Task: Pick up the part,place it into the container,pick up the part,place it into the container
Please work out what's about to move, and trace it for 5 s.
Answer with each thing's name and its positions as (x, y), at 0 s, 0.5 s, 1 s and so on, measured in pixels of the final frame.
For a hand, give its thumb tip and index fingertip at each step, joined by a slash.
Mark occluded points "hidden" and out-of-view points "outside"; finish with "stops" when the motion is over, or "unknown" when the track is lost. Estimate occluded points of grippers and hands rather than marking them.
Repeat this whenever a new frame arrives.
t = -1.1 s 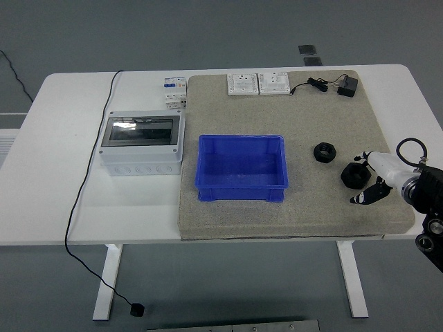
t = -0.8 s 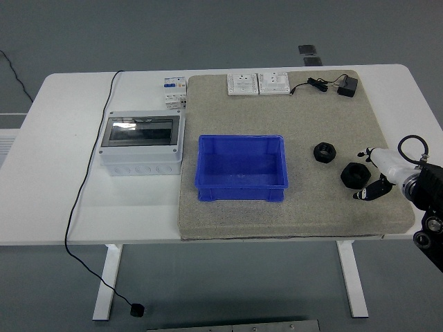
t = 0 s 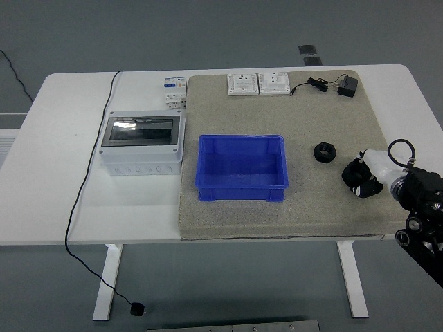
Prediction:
large black hex nut: (356, 175) (351, 161) (258, 144) (251, 156) (255, 163) (234, 170) stops
small black hex nut: (325, 152) (325, 152) hidden hidden hidden hidden (325, 152) (324, 152) (323, 152) (322, 149) (305, 138)
white and black robot hand: (351, 189)/(357, 160) (345, 176)/(351, 146) (261, 162)/(255, 129) (254, 174)/(244, 142) (260, 177)/(246, 148) (256, 166)/(245, 130) (310, 151)/(306, 118) (321, 164)/(318, 134) (318, 164)/(316, 139) (320, 158)/(317, 137) (303, 148)/(298, 126)

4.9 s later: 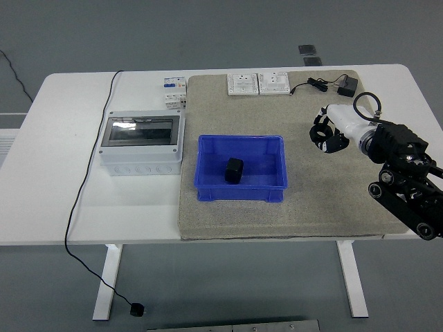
small black hex nut: (321, 134) (239, 151) (229, 158) (235, 161) (241, 159) (251, 160) stops
white and black robot hand: (318, 144)/(315, 122) (240, 165)/(230, 140) (232, 171)/(220, 147) (236, 174)/(225, 151) (237, 169)/(226, 149) (247, 155)/(239, 134) (316, 122)/(319, 101) (363, 138)/(374, 128) (366, 133)/(372, 129) (372, 132)/(375, 128) (380, 133)/(381, 128)

